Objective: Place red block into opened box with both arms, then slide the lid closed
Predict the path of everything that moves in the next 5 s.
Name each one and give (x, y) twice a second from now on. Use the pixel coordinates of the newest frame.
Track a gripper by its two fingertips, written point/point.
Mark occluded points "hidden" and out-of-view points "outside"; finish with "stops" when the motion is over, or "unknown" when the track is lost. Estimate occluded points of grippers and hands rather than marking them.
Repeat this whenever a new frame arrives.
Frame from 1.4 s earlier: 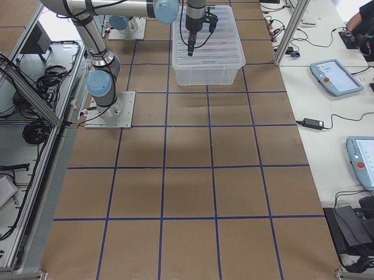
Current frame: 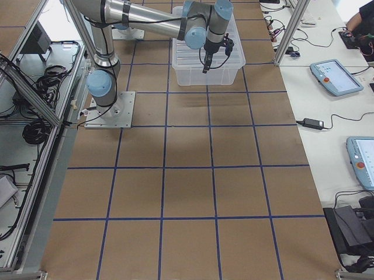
clear plastic box lid: (207, 35) (207, 35) (207, 35) (207, 36) (208, 40) (208, 44) (208, 49) (208, 54) (208, 58) stops
robot's left gripper: outside outside outside outside/(202, 0) (203, 2)/(204, 8) (202, 10)/(204, 15) (201, 12)/(202, 18) (200, 14)/(200, 18) (200, 11)/(200, 13) outside/(202, 0) outside
robot's right gripper: (206, 61)/(204, 73) (207, 63)/(205, 75) (207, 64)/(205, 76) (208, 66)/(206, 77) (210, 71)/(208, 83) (210, 77)/(209, 90) (210, 83)/(210, 96) (210, 90)/(211, 103) (210, 95)/(212, 108) stops

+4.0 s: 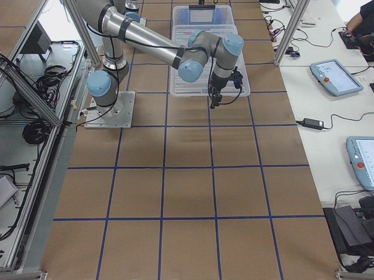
robot's left gripper: (200, 11)/(200, 13) outside/(202, 0) outside (205, 9)/(205, 12) (206, 21)/(206, 24) (204, 29)/(204, 32) (204, 33)/(204, 36) (209, 26)/(210, 31) (210, 13)/(211, 19) outside/(207, 4) outside
robot's right gripper: (210, 95)/(212, 108) (210, 95)/(212, 109) (211, 96)/(213, 110) (211, 95)/(213, 108) (215, 85)/(217, 99) (214, 79)/(216, 92) (215, 79)/(217, 92) (215, 79)/(217, 92) (214, 79)/(216, 93) (214, 85)/(216, 98) (210, 98)/(210, 112)

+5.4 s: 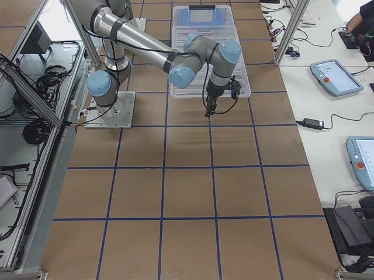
clear plastic box lid: (209, 60) (209, 60) (209, 55) (209, 50) (208, 43) (208, 39) (207, 37) stops
robot's right gripper: (208, 102)/(207, 116) (208, 102)/(207, 116) (208, 99)/(208, 112) (209, 88)/(209, 100) (209, 78)/(208, 89) (209, 73)/(207, 83) (209, 71)/(207, 82) (209, 69)/(207, 80) (209, 69)/(208, 79) (214, 63)/(213, 74) (217, 53)/(216, 64)

